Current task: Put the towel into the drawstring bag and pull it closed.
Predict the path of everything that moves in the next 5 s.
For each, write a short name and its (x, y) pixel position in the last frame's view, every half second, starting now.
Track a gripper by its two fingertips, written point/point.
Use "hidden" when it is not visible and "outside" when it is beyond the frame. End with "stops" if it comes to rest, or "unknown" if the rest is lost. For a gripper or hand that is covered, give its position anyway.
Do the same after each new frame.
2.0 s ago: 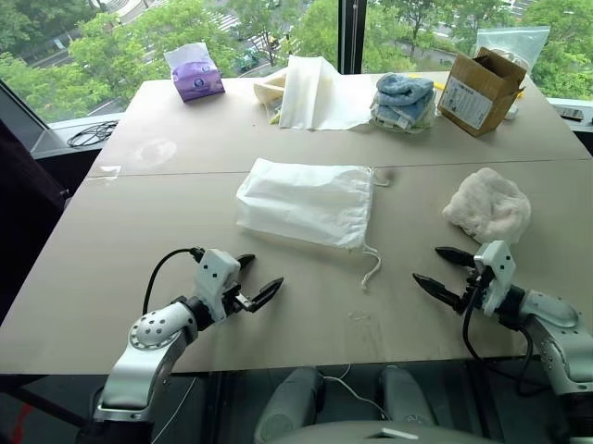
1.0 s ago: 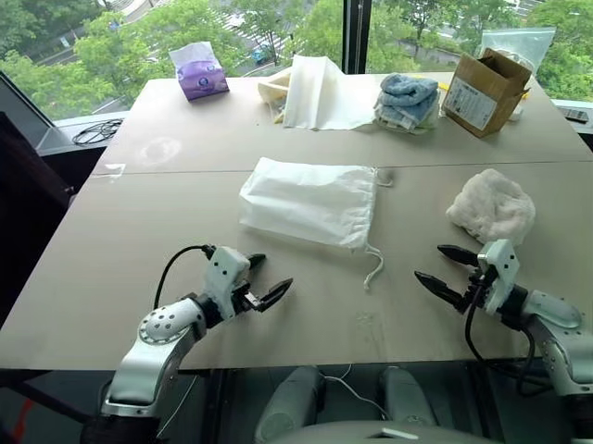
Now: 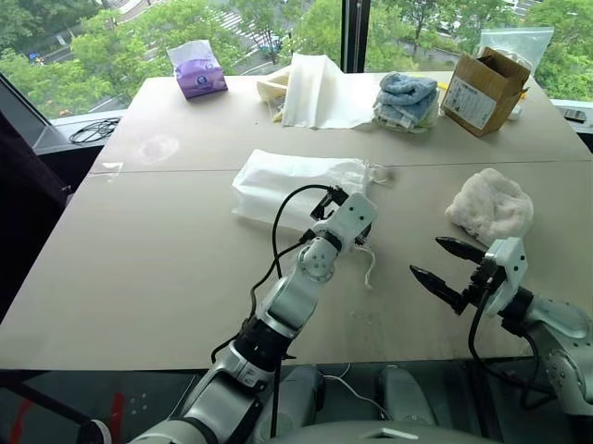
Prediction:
white drawstring bag: (301, 193) (282, 172) (279, 166) (277, 160) (276, 158) (272, 154) (269, 147) (265, 144) (267, 141) (272, 141) (272, 141)
cream fluffy towel: (488, 205) (488, 205) (488, 205) (488, 205) (488, 205) (488, 205) (488, 205) (488, 205) (488, 205) (488, 205) (499, 198)
left gripper: (339, 189)/(369, 218) (289, 188)/(317, 210) (279, 180)/(305, 203) (264, 177)/(293, 197) (267, 171)/(294, 189) (266, 166)/(294, 183) (276, 172)/(284, 178) (273, 163)/(279, 169) (273, 130)/(279, 134) (283, 128)/(288, 132) (283, 128)/(288, 132)
right gripper: (410, 265)/(435, 238) (410, 263)/(435, 236) (407, 261)/(432, 233) (407, 263)/(433, 236) (407, 263)/(433, 236) (410, 267)/(435, 240) (410, 268)/(435, 242) (408, 261)/(434, 233) (398, 229)/(425, 198) (469, 200)/(511, 186) (473, 220)/(511, 196)

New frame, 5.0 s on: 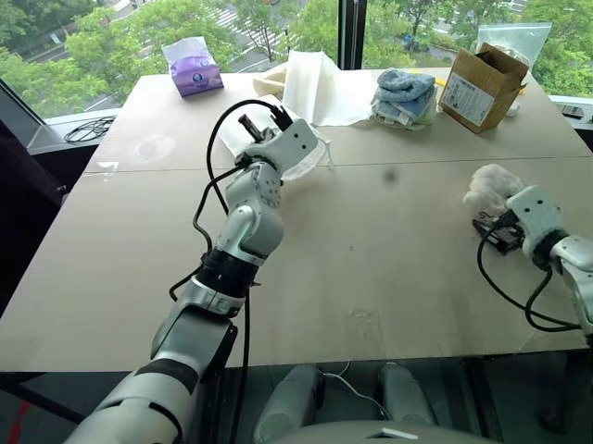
white drawstring bag: (272, 141) (273, 141) (273, 142) (278, 144) (289, 146) (300, 149) (308, 155) (309, 160) (309, 165) (314, 168) (316, 168)
cream fluffy towel: (499, 198) (512, 190) (508, 188) (482, 186) (421, 181) (359, 176) (343, 175) (337, 174) stops
left gripper: (283, 128)/(288, 132) (284, 128)/(290, 133) (286, 131)/(292, 135) (291, 131)/(296, 135) (300, 129)/(304, 133) (309, 128)/(312, 132) (324, 136)/(326, 139) (335, 144)/(337, 147) (346, 153)/(348, 156) (335, 144)/(338, 148) (339, 146)/(342, 150)
right gripper: (473, 220)/(511, 196) (496, 199)/(528, 186) (496, 195)/(517, 186) (477, 191)/(486, 185) (421, 186)/(428, 182) (364, 182)/(369, 179) (345, 180)/(353, 173) (333, 180)/(346, 166) (321, 180)/(339, 159) (352, 196)/(376, 154) (368, 193)/(397, 171)

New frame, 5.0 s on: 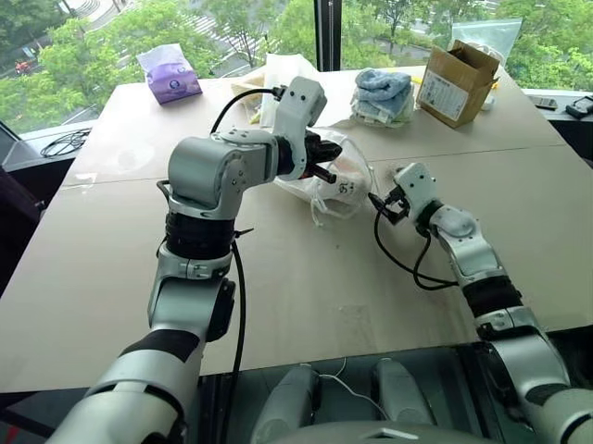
white drawstring bag: (316, 168) (318, 165) (321, 161) (322, 160) (326, 160) (327, 160) (324, 158) (350, 112) (330, 118) (317, 143) (314, 148)
left gripper: (339, 146)/(342, 150) (326, 159)/(333, 166) (311, 175)/(324, 188) (301, 212)/(313, 230) (307, 215)/(319, 230) (322, 205)/(335, 215) (306, 203)/(309, 207) (183, 84)/(188, 85) (138, 75)/(144, 76) (128, 107)/(134, 109) (274, 162)/(278, 166)
right gripper: (368, 193)/(397, 171) (379, 173)/(398, 158) (392, 150)/(402, 145) (391, 142)/(397, 140) (390, 143)/(395, 141) (389, 145)/(395, 143) (410, 139)/(416, 137) (484, 104)/(489, 102) (506, 87)/(511, 85) (502, 103)/(508, 101) (402, 160)/(407, 155)

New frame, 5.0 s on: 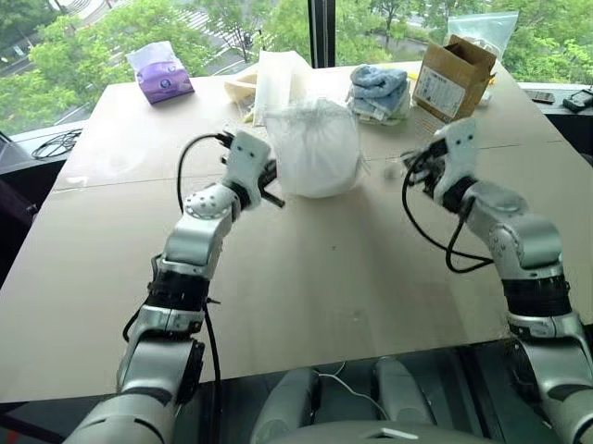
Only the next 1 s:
white drawstring bag: (314, 148) (335, 224) (338, 225)
left gripper: (274, 162)/(278, 166) (247, 204)/(268, 219) (221, 246)/(235, 265)
right gripper: (402, 160)/(407, 155) (387, 216)/(410, 200) (450, 273)/(462, 246)

